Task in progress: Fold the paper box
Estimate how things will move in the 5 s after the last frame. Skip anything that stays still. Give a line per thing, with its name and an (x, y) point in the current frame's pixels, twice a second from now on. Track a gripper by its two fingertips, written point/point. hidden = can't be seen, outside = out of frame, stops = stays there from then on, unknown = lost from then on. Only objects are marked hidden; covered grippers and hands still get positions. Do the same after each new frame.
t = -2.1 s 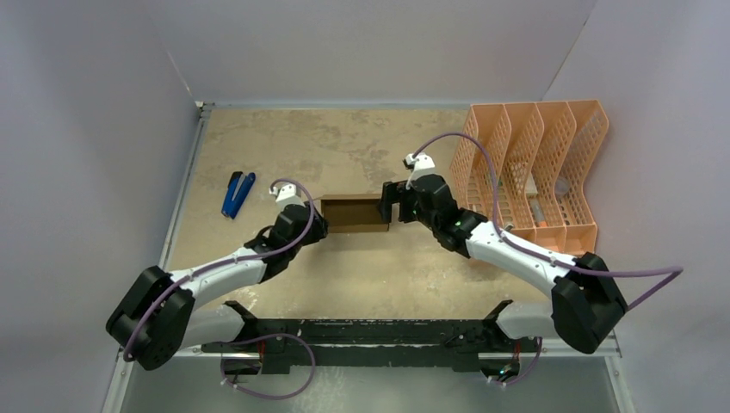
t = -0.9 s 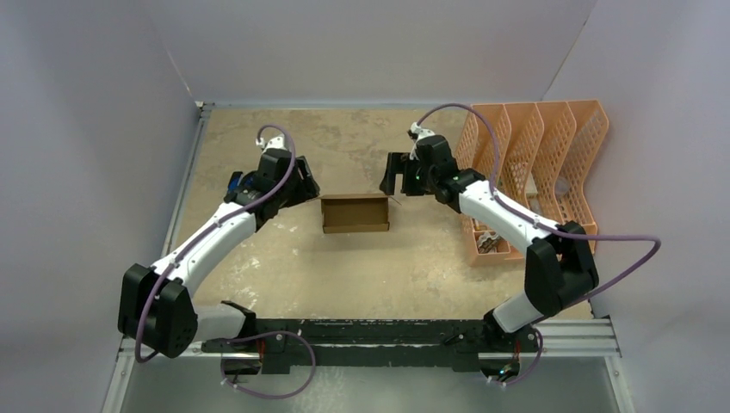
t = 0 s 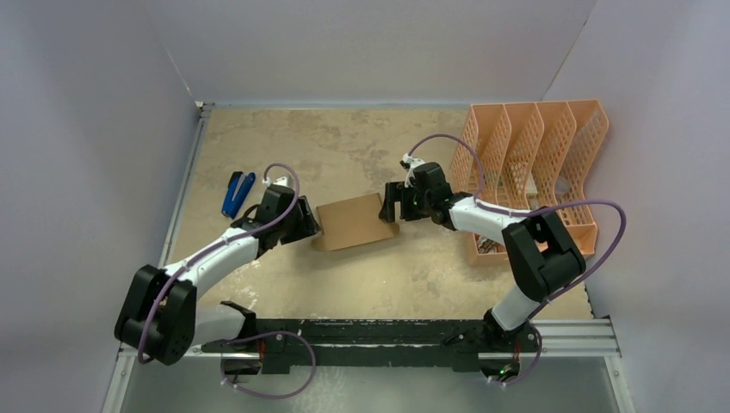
brown cardboard box: (355, 222) (355, 224) (356, 220) (355, 220) (358, 217) (358, 219) (359, 219) (353, 208) (362, 240) stops
robot's left gripper: (302, 233)/(318, 227) (315, 227)/(328, 221) (318, 220)/(329, 215) (313, 219)/(326, 215) (314, 224)/(327, 220) (311, 188)/(332, 188) (324, 194)/(342, 197) (332, 190)/(349, 192) (333, 194)/(349, 197) (326, 195)/(343, 198) (325, 218)/(342, 222)
robot's right gripper: (381, 216)/(403, 212) (380, 214)/(402, 210) (380, 213)/(400, 209) (382, 209)/(398, 205) (385, 214)/(393, 211) (387, 208)/(408, 204) (387, 220)/(409, 214) (368, 226)/(385, 203) (376, 217)/(389, 190) (367, 241)/(379, 212) (362, 257)/(370, 227)

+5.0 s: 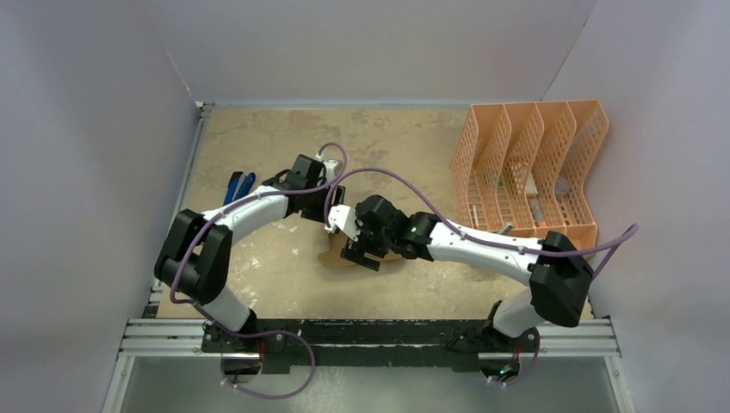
brown cardboard box: (363, 242) (367, 235) (370, 229) (371, 225) (373, 221) (362, 221) (355, 226) (355, 226) (353, 221) stops
robot's left gripper: (325, 218)/(342, 222) (334, 211)/(349, 214) (336, 211)/(350, 213) (340, 205)/(353, 207) (339, 203)/(353, 204) (330, 210)/(344, 209) (329, 223)/(343, 221) (304, 208)/(320, 206) (274, 190)/(294, 186) (273, 180)/(294, 179) (292, 187)/(311, 193)
robot's right gripper: (361, 257)/(370, 228) (362, 262)/(368, 231) (369, 254)/(371, 227) (371, 240)/(371, 234) (366, 223)/(366, 221) (356, 201)/(356, 200) (352, 204)/(352, 202) (350, 207)/(351, 204) (351, 213)/(353, 201) (376, 207)/(388, 190) (396, 227)/(404, 220)

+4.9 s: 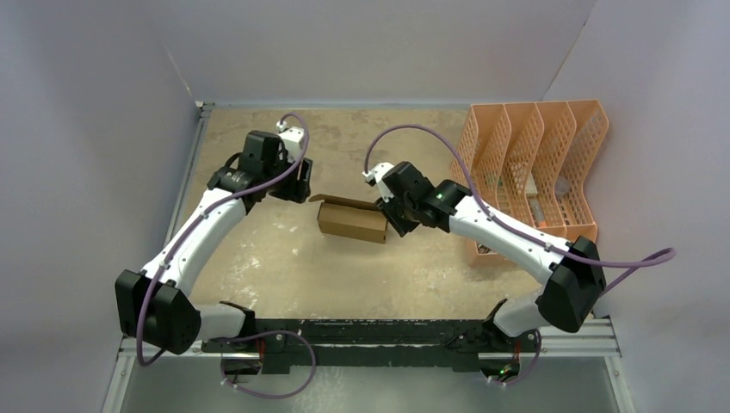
robot's left gripper: (290, 186)/(310, 193) (299, 187)/(316, 194) (299, 190)/(316, 199) (302, 193)/(317, 202) (311, 191)/(321, 198) (316, 195)/(318, 197) stops
robot's right gripper: (396, 226)/(404, 218) (392, 219)/(400, 212) (392, 215)/(397, 211) (394, 212)/(394, 212) (393, 212)/(393, 212) (391, 213)/(391, 213) (389, 210)/(389, 210) (388, 208)/(388, 208) stops

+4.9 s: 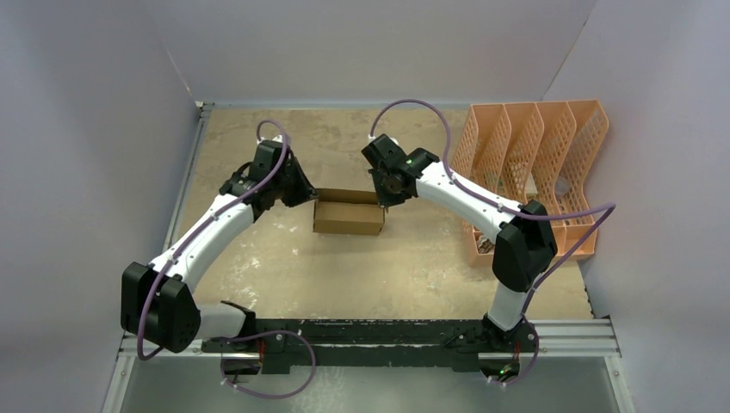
robot's left gripper: (318, 195)/(319, 194) (313, 206)/(315, 205) (312, 208)/(314, 208) (312, 210)/(314, 210) (314, 212)/(316, 212) (313, 215)/(315, 214) (310, 216)/(312, 215) (317, 221)/(319, 220) stops
robot's right gripper: (386, 204)/(386, 204) (382, 204)/(382, 204) (381, 202)/(381, 202) (381, 202)/(381, 202) (383, 205)/(383, 205) (383, 209)/(383, 209) (375, 204)/(395, 202) (381, 192)/(397, 198) (378, 204)/(391, 210) (378, 188)/(393, 196) (380, 201)/(389, 206)

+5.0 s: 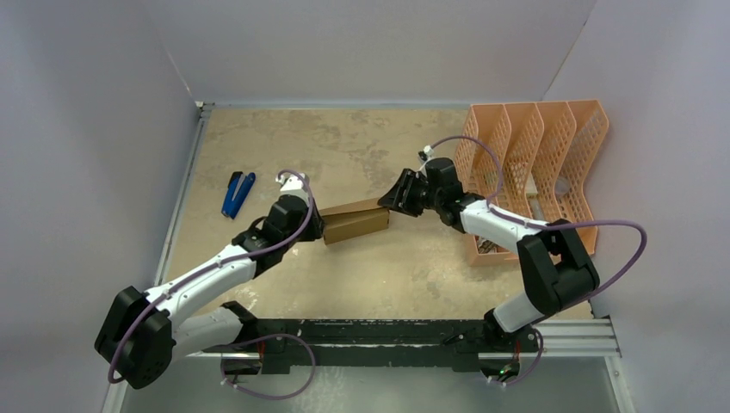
brown cardboard box: (355, 220) (357, 222) (356, 222) (356, 222) (357, 220) (356, 219) (353, 217) (347, 209) (346, 206) (346, 207) (349, 212)
robot's left gripper: (317, 223)/(324, 223) (305, 225)/(327, 222) (306, 216)/(322, 205) (316, 217)/(321, 213) (321, 220)/(323, 219) (315, 220)/(321, 217) (315, 223)/(319, 221) (310, 215)/(313, 212) (307, 204)/(311, 201) (309, 205)/(313, 202) (297, 239)/(307, 233)
robot's right gripper: (380, 202)/(389, 206) (381, 203)/(390, 206) (381, 203)/(389, 205) (381, 203)/(389, 205) (383, 204)/(389, 205) (385, 207)/(390, 207) (382, 207)/(386, 207) (378, 203)/(382, 203) (376, 208)/(381, 208) (377, 207)/(382, 206) (387, 227)/(393, 224)

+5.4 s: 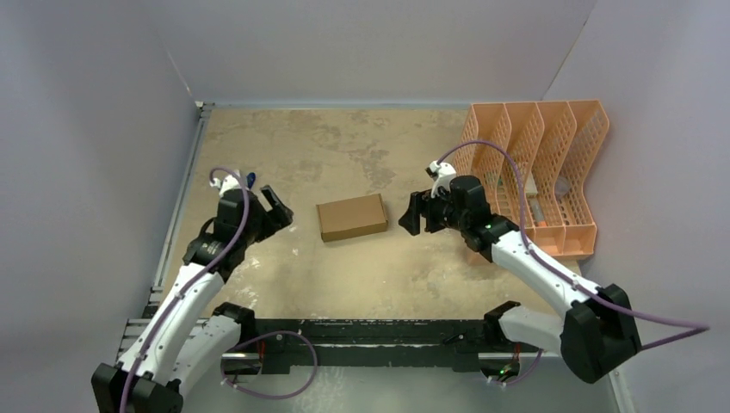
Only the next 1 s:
robot's left gripper: (264, 226)/(290, 212) (179, 207)/(216, 185) (141, 243)/(179, 217)
robot's right gripper: (400, 221)/(421, 214) (442, 202)/(476, 200) (500, 214)/(539, 221)

